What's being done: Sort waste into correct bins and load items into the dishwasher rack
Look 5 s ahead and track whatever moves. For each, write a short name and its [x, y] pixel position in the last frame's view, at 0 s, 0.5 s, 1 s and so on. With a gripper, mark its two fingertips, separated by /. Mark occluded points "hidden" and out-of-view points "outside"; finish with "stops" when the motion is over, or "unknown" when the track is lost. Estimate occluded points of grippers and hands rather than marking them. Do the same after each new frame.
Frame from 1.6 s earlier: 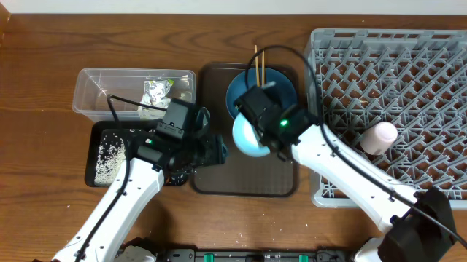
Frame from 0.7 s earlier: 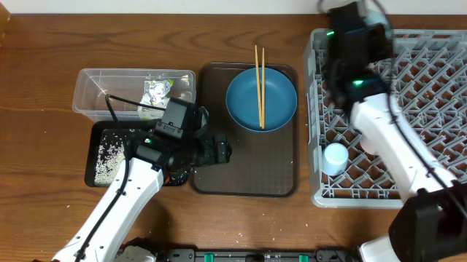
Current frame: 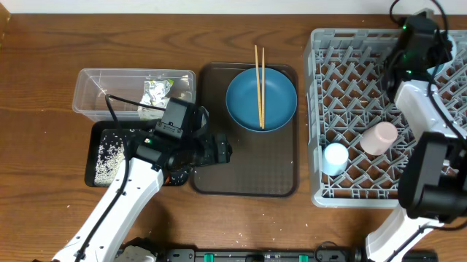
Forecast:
light blue bowl: [438, 52] [420, 54] [402, 56] [383, 63] [370, 71] [368, 74] [368, 77] [370, 79] stops
robot's right gripper: [451, 44]/[451, 44] [430, 45]/[430, 45] [405, 49]/[405, 49] [352, 57]/[358, 48] [346, 69]/[356, 58] [349, 61]/[349, 61] [371, 63]/[371, 63] [377, 71]/[377, 71] [316, 53]/[321, 52] [259, 76]/[274, 73] [255, 89]/[269, 87]

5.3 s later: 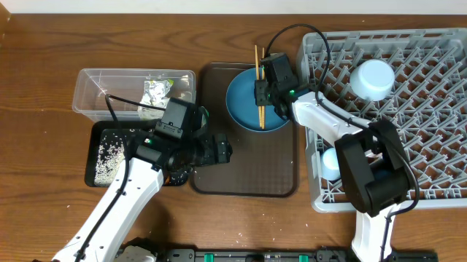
robot's right gripper: [257, 88]/[271, 87] [259, 81]/[269, 80] [264, 81]/[271, 80] [259, 88]/[266, 88] [256, 85]/[265, 85] [258, 86]/[266, 86] [261, 83]/[269, 84] [265, 80]/[273, 81] [264, 84]/[272, 85] [260, 83]/[269, 84] [261, 88]/[269, 88]

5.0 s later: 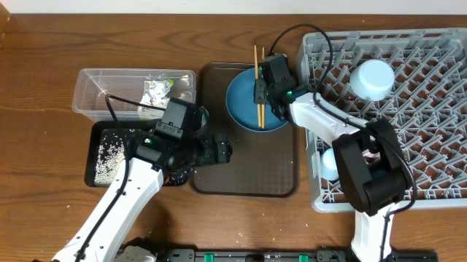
wooden chopstick: [263, 88] [284, 85] [304, 81] [323, 80] hidden [317, 107] [317, 107] [317, 107] [317, 107] [317, 107] hidden
wooden chopstick: [258, 86] [259, 86] [260, 86] [260, 86] [260, 86] [260, 86] [260, 86] [260, 86] [260, 86] [259, 82] [274, 71]
robot's right gripper: [261, 88]/[269, 88] [264, 83]/[264, 83] [288, 70]/[288, 70] [323, 86]/[323, 86] [319, 90]/[325, 89] [314, 89]/[325, 88] [276, 74]/[286, 74] [257, 78]/[273, 76] [250, 87]/[267, 85] [255, 90]/[256, 90] [265, 69]/[265, 69]

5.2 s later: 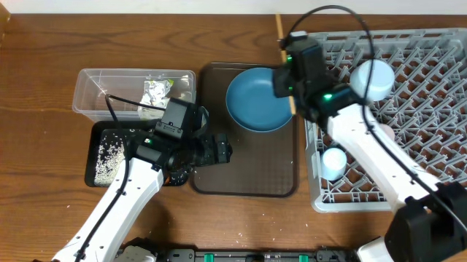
wooden chopstick: [285, 64] [320, 79] [320, 82] hidden hidden hidden hidden hidden hidden hidden hidden
dark blue plate: [261, 100] [261, 100] [261, 100] [261, 100] [261, 100] [261, 100] [261, 100] [261, 99] [269, 93] [305, 84] [360, 74]
robot's right gripper: [286, 69]/[286, 69] [316, 85]/[317, 85] [317, 88]/[319, 88] [316, 87]/[324, 87] [282, 79]/[292, 78] [241, 101]/[253, 96] [225, 117]/[238, 111] [230, 116]/[231, 115] [231, 106]/[231, 106] [296, 79]/[296, 79] [362, 72]/[362, 72]

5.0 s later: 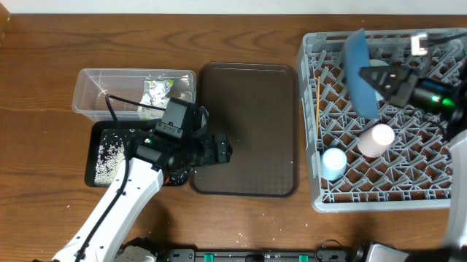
dark blue plate: [360, 74] [377, 80] [397, 92] [404, 103] [410, 114] [415, 121] stops
robot's right gripper: [362, 72]/[362, 72] [389, 74]/[389, 74] [413, 84]/[413, 84] [454, 103]/[454, 113] outside [414, 94]/[423, 107] [364, 100]/[400, 106] [377, 104]/[416, 110] [377, 104]/[416, 110] [377, 104]/[416, 110] [395, 90]/[441, 98]

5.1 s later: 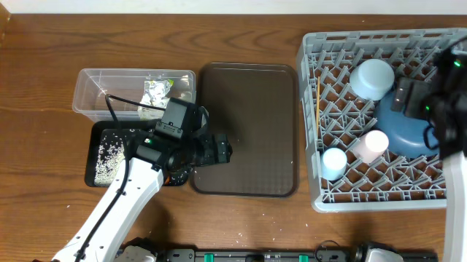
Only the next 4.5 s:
robot's right gripper: [402, 88]/[451, 96] [432, 111]/outside [431, 133]/outside [386, 181]/[437, 191] [374, 191]/[425, 196] [369, 157]/[421, 156] [353, 144]/[404, 136] [340, 145]/[383, 137] [331, 152]/[370, 146] [332, 153]/[372, 145]

